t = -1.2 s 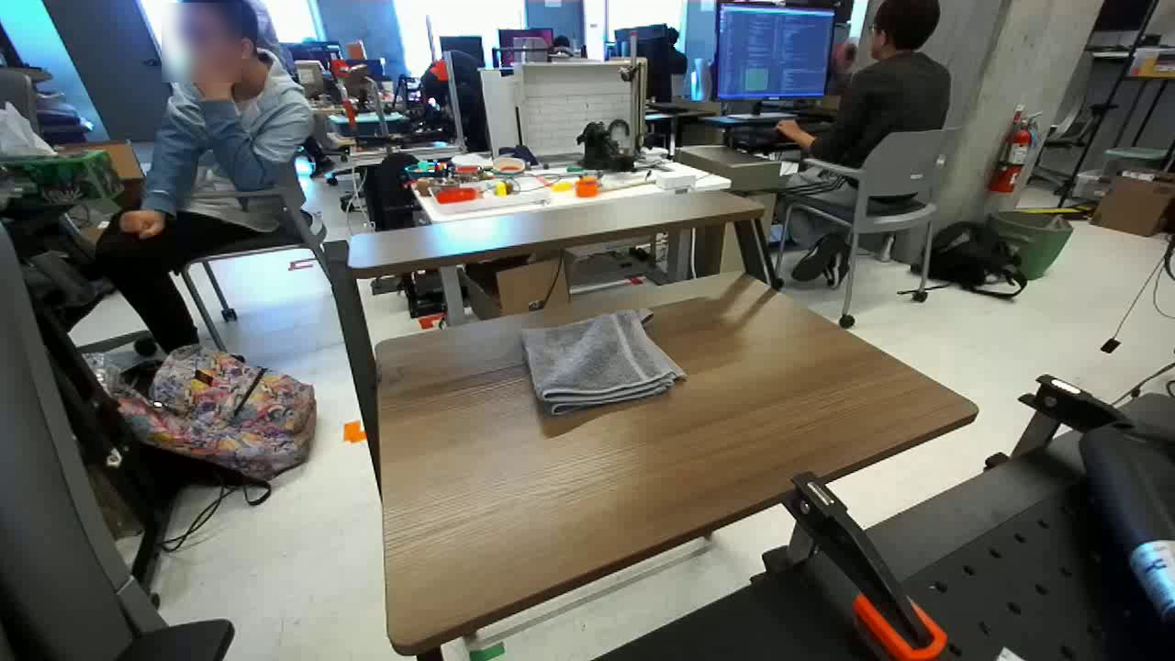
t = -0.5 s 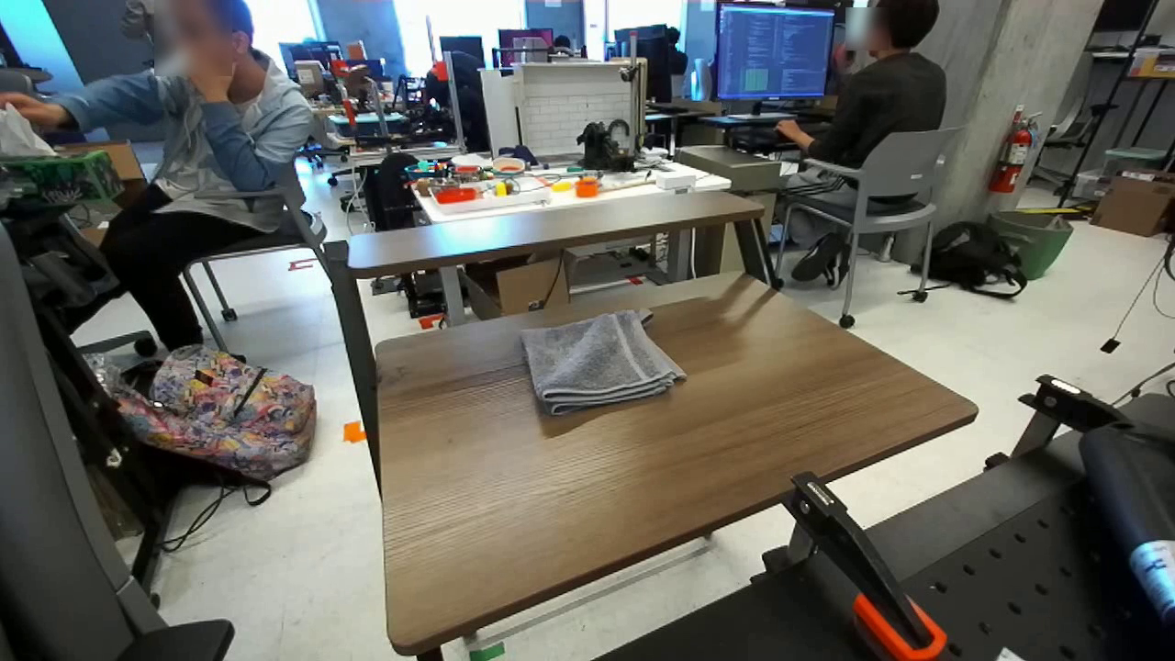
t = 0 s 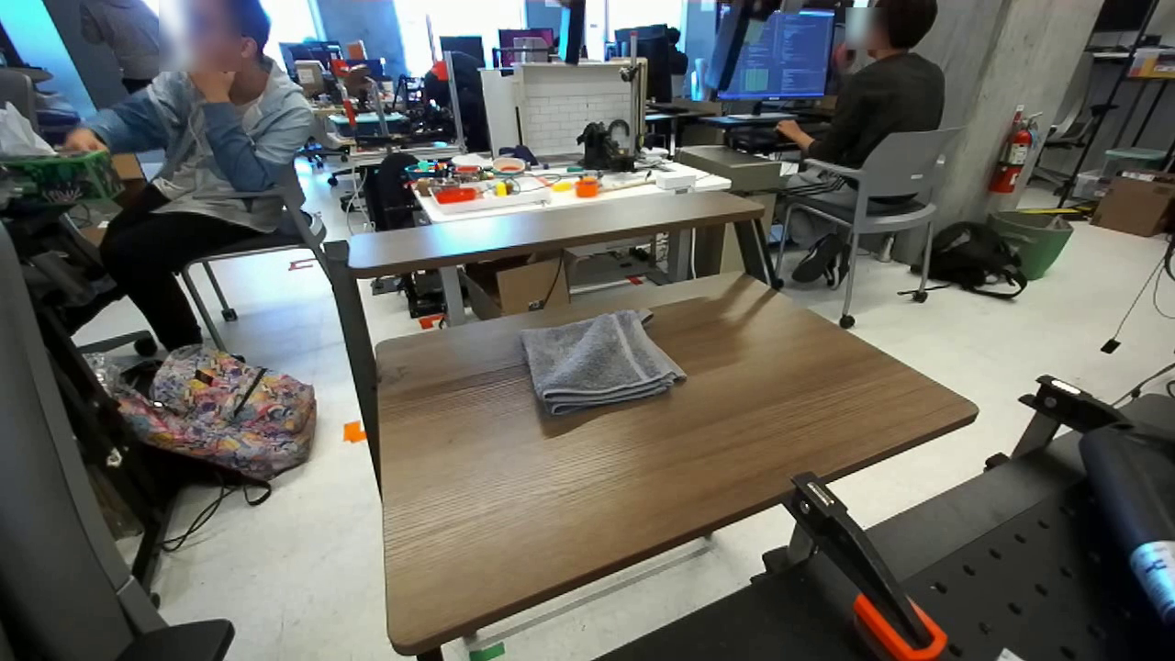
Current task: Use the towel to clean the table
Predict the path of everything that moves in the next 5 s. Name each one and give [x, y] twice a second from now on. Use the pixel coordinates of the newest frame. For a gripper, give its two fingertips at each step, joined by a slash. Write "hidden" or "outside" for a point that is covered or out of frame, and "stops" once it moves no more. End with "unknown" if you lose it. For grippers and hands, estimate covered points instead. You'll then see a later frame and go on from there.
grey folded towel: [599, 362] [599, 362] [599, 362] [599, 362] [600, 361] [604, 359] [643, 346] [711, 329] stops
gripper: [710, 85]/[577, 64] [639, 204]/[541, 195] [612, 303]/[530, 302] [621, 331]/[547, 332] [640, 345]/[571, 348] [654, 354]/[588, 357] [691, 343]/[627, 346] [757, 329]/[696, 333] [759, 312]/[696, 316] [749, 297]/[685, 299] [754, 329]/[691, 330]

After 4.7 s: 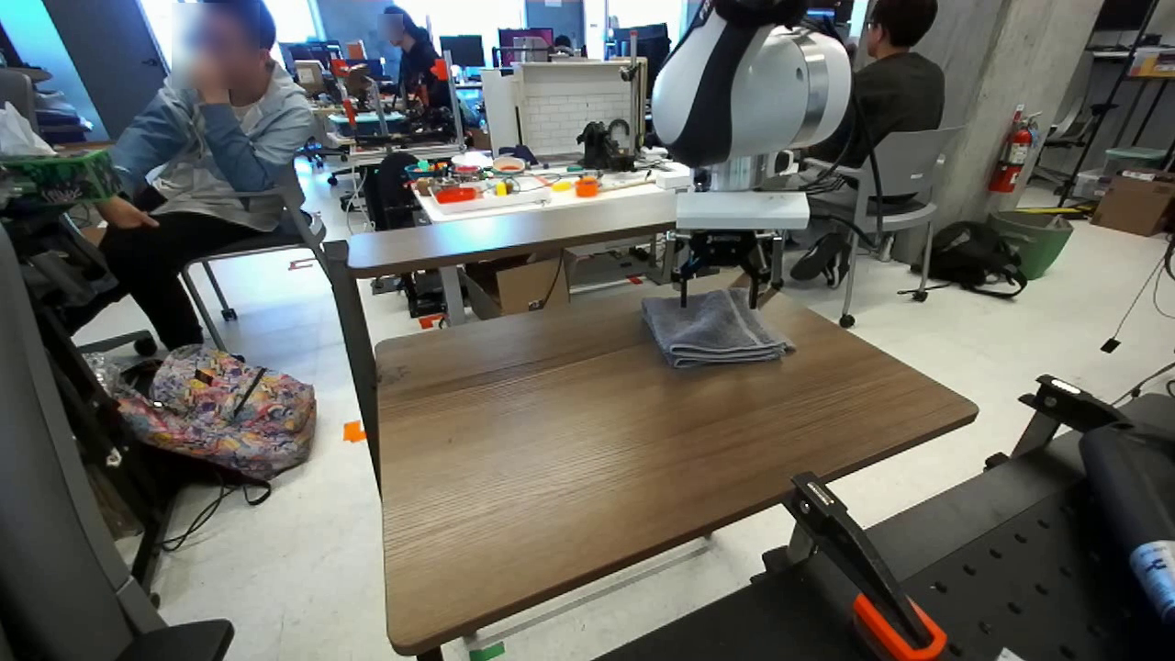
grey folded towel: [714, 327] [710, 332] [672, 348] [605, 370] [554, 391] [542, 391] [542, 391] [542, 391] [551, 383] [587, 370] [639, 356]
gripper: [750, 306]/[687, 306] [751, 337]/[689, 338] [712, 351]/[648, 356] [646, 370]/[579, 376] [592, 388]/[519, 393] [544, 380]/[462, 380] [553, 373]/[474, 367] [571, 379]/[498, 371] [576, 382]/[507, 374] [628, 367]/[563, 360] [704, 348]/[642, 344]

